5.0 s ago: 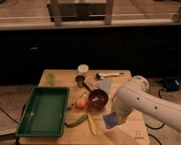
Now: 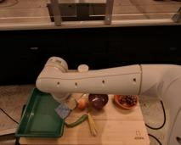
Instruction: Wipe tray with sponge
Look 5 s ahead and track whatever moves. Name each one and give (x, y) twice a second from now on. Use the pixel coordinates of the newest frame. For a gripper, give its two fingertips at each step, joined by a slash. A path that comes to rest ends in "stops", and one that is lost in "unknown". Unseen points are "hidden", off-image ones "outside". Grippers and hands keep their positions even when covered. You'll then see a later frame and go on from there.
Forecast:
blue sponge: (63, 111) (62, 111) (60, 112) (59, 112) (58, 113) (56, 113) (55, 114) (54, 114) (52, 114) (51, 115) (50, 115)
robot's right gripper: (67, 105)/(66, 104) (64, 105)/(63, 104) (61, 106)/(60, 106) (57, 108)/(56, 107) (55, 108)/(54, 108) (53, 109)/(52, 109) (52, 110)/(51, 109) (52, 110)/(51, 109) stops

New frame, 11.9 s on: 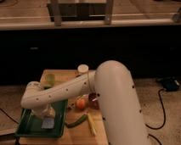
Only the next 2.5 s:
blue sponge: (48, 123) (50, 116) (48, 113) (44, 118) (47, 124) (52, 118)
robot's right gripper: (45, 120)/(43, 120) (51, 112)/(49, 112) (46, 109)/(44, 109) (40, 114)/(39, 114) (43, 124)/(42, 124) (51, 115)/(49, 115)

